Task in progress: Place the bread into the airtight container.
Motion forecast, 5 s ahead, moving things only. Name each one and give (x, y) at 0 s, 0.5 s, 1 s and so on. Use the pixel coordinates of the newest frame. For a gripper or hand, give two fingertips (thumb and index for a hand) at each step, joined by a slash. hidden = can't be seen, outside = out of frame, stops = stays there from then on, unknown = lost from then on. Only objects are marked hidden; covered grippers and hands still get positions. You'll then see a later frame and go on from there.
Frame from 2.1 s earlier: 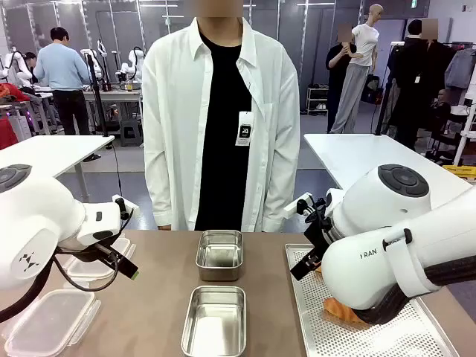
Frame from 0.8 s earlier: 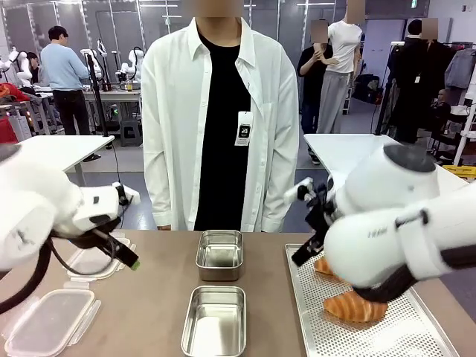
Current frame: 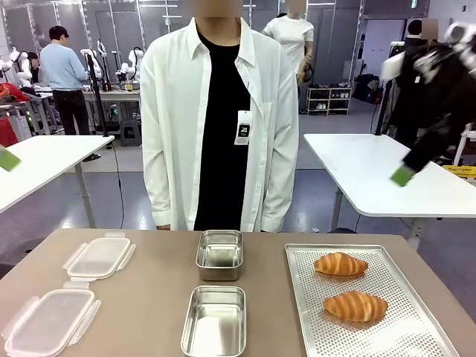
large croissant: (356, 306) (356, 306) (356, 306) (356, 306) (356, 306) (356, 306) (356, 306) (356, 306) (356, 306) (355, 299) (355, 288)
robot's left gripper: (6, 166)/outside outside outside stops
robot's right gripper: (425, 160)/(403, 179) outside/(457, 158) (475, 137)/(457, 159) (436, 165)/(446, 200) (398, 213)/(410, 246) (372, 254)/(381, 283) (363, 275)/(373, 304) (357, 282)/(367, 311) (352, 291)/(362, 319) (353, 301)/(360, 323) (354, 303)/(358, 316)

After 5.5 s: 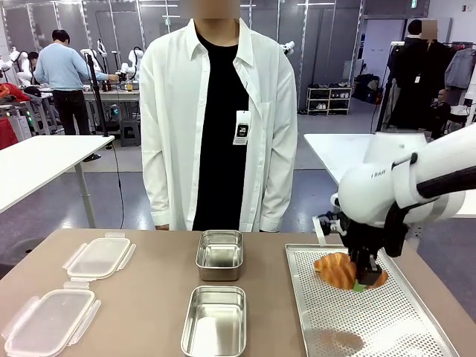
large croissant: (354, 276) (316, 263) (261, 284) (234, 298) (229, 298) (219, 311) (219, 320) (217, 324) (215, 327) stops
robot's right gripper: (353, 279)/(357, 290) (319, 267)/(319, 279) (255, 291)/(251, 304) (238, 301)/(226, 312) (237, 303)/(220, 304) (226, 315)/(209, 314) (232, 321)/(202, 321) (235, 321)/(201, 321) (237, 318)/(198, 318) stops

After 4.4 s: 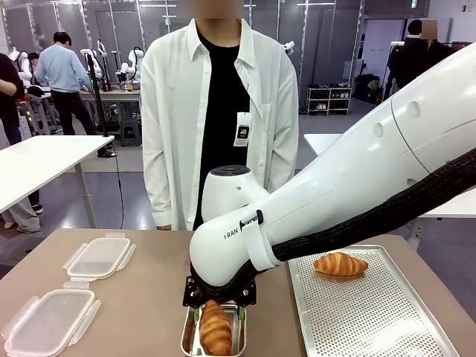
large clear plastic lid: (51, 322) (51, 322) (51, 322) (51, 322) (51, 322) (51, 322) (51, 322) (51, 322) (92, 321) (160, 320) (215, 318)
hand on the left: (174, 240)/(168, 251) (173, 239)/(167, 250) (173, 239)/(167, 250) (178, 237)/(173, 247) (183, 234)/(179, 244) (182, 232)/(177, 241) (158, 234)/(148, 240) (121, 281)/(99, 291) (123, 312)/(99, 327) (158, 312)/(139, 329) (188, 311)/(172, 329)
hand on the right: outside outside outside outside outside outside (256, 222)/(250, 237) (255, 251)/(251, 270) (250, 279)/(254, 302) (245, 294)/(258, 318) (239, 302)/(257, 327)
robot's right gripper: (238, 318)/(198, 318) (238, 318)/(198, 318) (242, 301)/(202, 303) (297, 237)/(250, 238) (405, 185)/(363, 187) (394, 210)/(368, 216) (358, 230)/(338, 234) (406, 214)/(385, 213) outside outside outside

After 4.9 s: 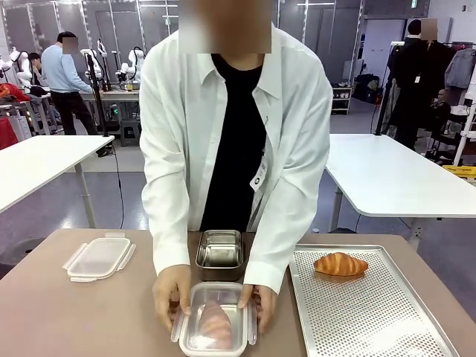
hand on the left: (187, 312)/(171, 331) (191, 308)/(175, 323) (195, 303)/(179, 315) (199, 299)/(183, 307) (199, 274)/(186, 282) (198, 249)/(190, 257) (203, 231)/(199, 239) (210, 229)/(204, 236) (211, 228)/(205, 235) (195, 229)/(190, 236) (186, 229)/(181, 237)
hand on the right: (241, 306)/(260, 332) (232, 284)/(246, 310) (222, 262)/(231, 289) (213, 240)/(216, 268) (227, 237)/(231, 258) (242, 235)/(245, 248) (246, 231)/(251, 240) outside outside outside outside
robot's right gripper: outside outside outside outside outside (439, 212)/(435, 235) (374, 231)/(383, 259) (369, 240)/(379, 267) (369, 239)/(379, 266) (349, 242)/(357, 268) (339, 242)/(345, 266)

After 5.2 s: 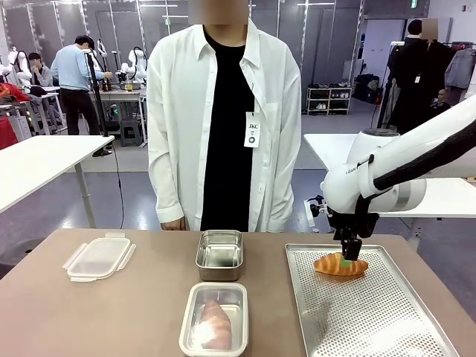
small croissant: (341, 264) (341, 264) (340, 263) (339, 262) (338, 254) (320, 236) (275, 230) (226, 238) (217, 240) (218, 240) (218, 246)
robot's right gripper: (337, 242)/(343, 265) (337, 245)/(343, 267) (339, 252)/(344, 272) (340, 259)/(344, 273) (338, 258)/(340, 267) (327, 240)/(327, 245) (263, 231)/(261, 237) (223, 242)/(219, 249) (221, 242)/(217, 248) (224, 241)/(217, 245) (220, 252)/(210, 252)

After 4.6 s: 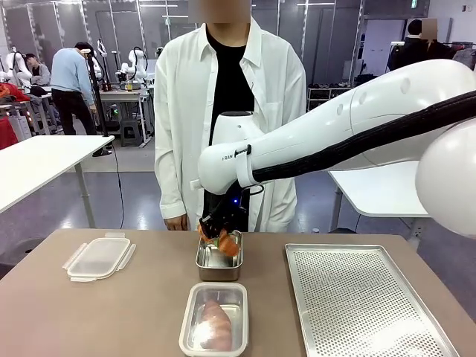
small croissant: (219, 240) (217, 247) (219, 250) (222, 252) stops
small clear plastic lid: (99, 257) (99, 257) (99, 257) (99, 257) (99, 257) (99, 257) (99, 257) (99, 257) (99, 257) (107, 257) (147, 254)
hand on the left: (187, 228)/(181, 236) (187, 229)/(181, 236) (186, 229)/(181, 237) (185, 229)/(180, 237) (184, 229)/(179, 237) (182, 230)/(177, 237) (179, 230)/(174, 238) (174, 231)/(168, 237) (154, 242)/(141, 247) (138, 253)/(120, 255) (160, 249)/(144, 253)
hand on the right: outside outside outside outside outside outside outside outside outside (205, 212)/(204, 222) (217, 222)/(221, 234)
robot's right gripper: (225, 243)/(217, 246) (220, 253)/(211, 252) (234, 250)/(207, 250) (233, 248)/(206, 248) (233, 248)/(206, 248) (233, 248)/(206, 248) (233, 248)/(206, 248) (245, 221)/(215, 222) (297, 189)/(265, 191) (383, 146)/(356, 150) (471, 117)/(434, 116)

